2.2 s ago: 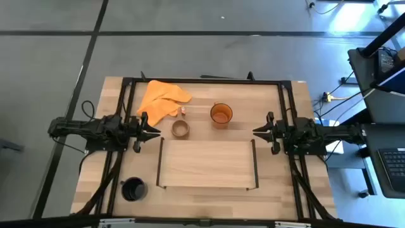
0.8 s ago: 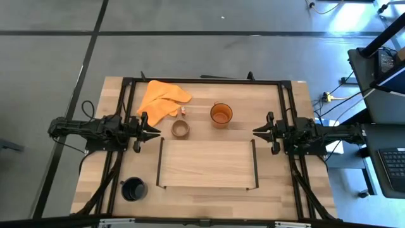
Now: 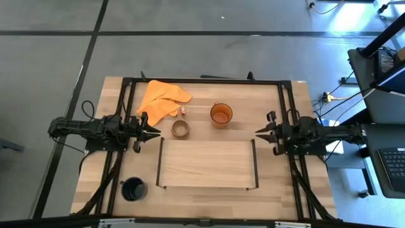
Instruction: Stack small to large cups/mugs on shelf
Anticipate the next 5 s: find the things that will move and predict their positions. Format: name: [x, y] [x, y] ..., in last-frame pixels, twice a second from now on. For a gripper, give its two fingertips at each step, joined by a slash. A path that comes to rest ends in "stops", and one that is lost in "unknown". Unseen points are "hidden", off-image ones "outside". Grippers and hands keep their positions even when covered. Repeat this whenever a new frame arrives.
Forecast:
robot's left gripper: [161, 133]/[160, 135] [161, 133]/[160, 135] [160, 131]/[159, 133] [140, 104]/[139, 106] [129, 103]/[130, 105] [131, 137]/[131, 138] [129, 143]/[128, 145] [124, 149]/[123, 151] [128, 163]/[127, 166] [132, 168]/[132, 171] [139, 173]/[139, 175]
robot's right gripper: [256, 135]/[256, 132] [276, 114]/[275, 112] [279, 103]/[277, 100] [261, 74]/[262, 71] [243, 61]/[245, 59] [227, 89]/[228, 88] [221, 98]/[221, 97] [216, 95]/[216, 94] stops

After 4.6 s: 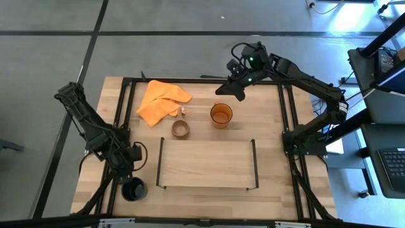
black mug: [134, 189] [134, 189] [134, 189] [134, 189] [134, 187] [134, 185] [134, 176] [135, 164] [135, 163] [137, 166] [149, 163]
robot's left gripper: [134, 169]/[134, 171] [136, 175]/[136, 177] [135, 174]/[135, 180] [134, 177]/[134, 183] [134, 173]/[134, 178] [135, 175]/[135, 176] [133, 175]/[133, 176] [132, 155]/[133, 156] [131, 153]/[131, 154] [135, 160]/[135, 161] [132, 147]/[132, 148]

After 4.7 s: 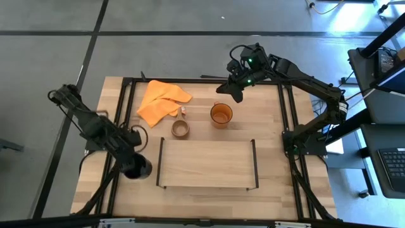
black mug: [138, 167] [156, 159] [174, 152] [192, 144] [188, 156] [189, 139] [187, 152] [187, 159] stops
robot's left gripper: [135, 157]/[135, 158] [141, 141]/[141, 142] [174, 124]/[174, 125] [189, 133]/[189, 134] [190, 145]/[190, 146] [185, 131]/[185, 132] [183, 145]/[183, 146] [187, 150]/[187, 153] [185, 147]/[186, 150] [177, 140]/[177, 143] [165, 141]/[165, 142]
robot's right gripper: [216, 92]/[217, 90] [217, 91]/[217, 90] [220, 96]/[221, 95] [219, 111]/[220, 109] [218, 130]/[219, 129] [216, 131]/[218, 130] [216, 132]/[218, 131] [216, 132]/[218, 131] [216, 132]/[218, 131] stops

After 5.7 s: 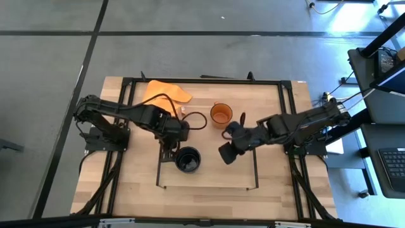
black mug: [187, 160] [187, 160] [187, 160] [187, 160] [188, 160] [189, 161] [190, 162] [190, 162] [192, 162] [195, 163] [198, 163]
robot's left gripper: [176, 148]/[176, 148] [178, 149]/[178, 149] [174, 150]/[174, 150] [173, 151]/[173, 151] [177, 153]/[177, 153] [183, 154]/[183, 154] [168, 140]/[168, 140] [169, 154]/[169, 154] [169, 162]/[169, 162] [174, 164]/[174, 164] [179, 164]/[179, 164]
robot's right gripper: [221, 154]/[222, 152] [209, 157]/[210, 156] [212, 164]/[213, 163] [205, 162]/[206, 161] [204, 164]/[204, 164] [203, 160]/[203, 160] [206, 145]/[206, 144] [212, 143]/[213, 143] [216, 144]/[216, 144] stops

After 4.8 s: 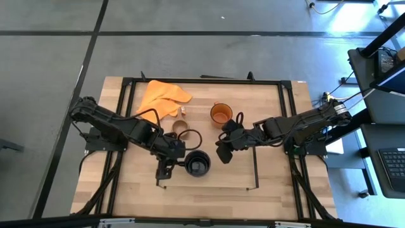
black mug: [197, 163] [201, 163] [201, 163] [202, 163] [202, 164] [204, 165] [205, 165] [205, 165] [200, 167] stops
robot's left gripper: [178, 164]/[178, 164] [177, 161]/[177, 161] [180, 165]/[180, 165] [185, 163]/[185, 163] [188, 163]/[188, 164] [189, 161]/[189, 161] [192, 159]/[192, 159] [187, 156]/[187, 157] [188, 155]/[188, 156] [188, 159]/[188, 159] [193, 154]/[193, 155]
robot's right gripper: [216, 144]/[216, 144] [219, 149]/[220, 149] [220, 148]/[220, 148] [220, 148]/[220, 148] [221, 148]/[221, 148] [222, 148]/[222, 148] [222, 148]/[222, 148] [223, 161]/[223, 161] [217, 165]/[217, 165] [215, 167]/[216, 167] [212, 168]/[212, 168]

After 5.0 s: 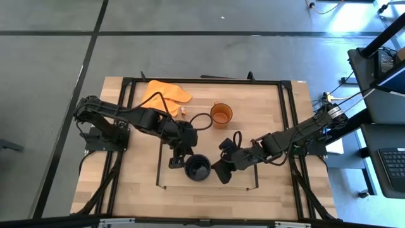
robot's left gripper: [193, 154]/[193, 155] [182, 148]/[182, 148] [178, 167]/[178, 167] [182, 170]/[182, 170] [188, 161]/[188, 161] [192, 156]/[192, 156] [193, 156]/[193, 156] [196, 152]/[196, 152] [193, 146]/[193, 147] [177, 149]/[177, 149] [178, 177]/[178, 177]
robot's right gripper: [212, 168]/[212, 168] [216, 165]/[216, 165] [210, 147]/[211, 147] [207, 150]/[208, 149] [206, 151]/[206, 151] [207, 158]/[207, 158] [207, 158]/[208, 157] [208, 159]/[208, 158] [211, 158]/[211, 158] [207, 144]/[208, 144] [201, 141]/[201, 141]

